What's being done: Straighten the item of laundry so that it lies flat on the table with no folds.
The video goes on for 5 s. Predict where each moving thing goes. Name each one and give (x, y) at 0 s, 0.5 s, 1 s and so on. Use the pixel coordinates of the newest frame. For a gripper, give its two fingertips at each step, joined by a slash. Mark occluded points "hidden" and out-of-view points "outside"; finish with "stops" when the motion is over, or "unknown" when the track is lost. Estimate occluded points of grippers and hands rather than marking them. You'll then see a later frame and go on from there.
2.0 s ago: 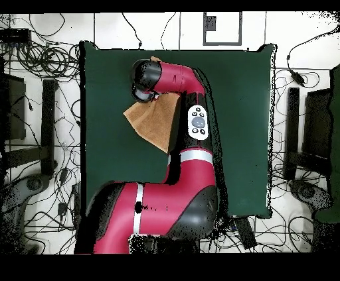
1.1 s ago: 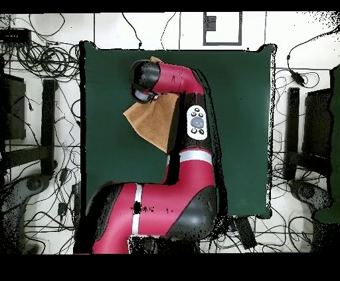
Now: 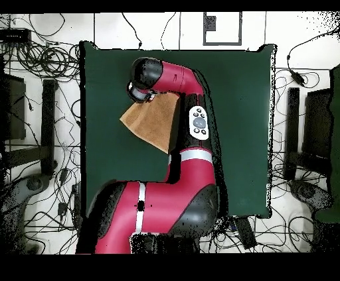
tan towel: (156, 109) (151, 113) (151, 118) (153, 117) (154, 111) (155, 105) (155, 104) (159, 107) (165, 110) (170, 112) (172, 112)
gripper: (142, 97)/(142, 97) (132, 108)/(132, 108) (132, 123)/(132, 123) (135, 122)/(135, 122) (137, 110)/(137, 110) (140, 97)/(140, 97) (141, 96)/(141, 96) (147, 97)/(147, 97) (157, 103)/(157, 103) (160, 104)/(161, 104) (155, 98)/(164, 102)

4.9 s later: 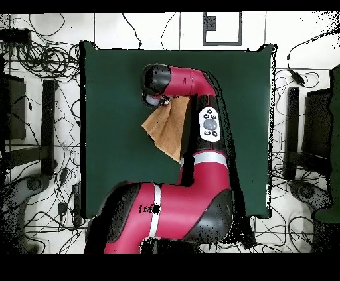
gripper: (155, 100)/(164, 104) (161, 97)/(164, 98) (162, 95)/(162, 95) stops

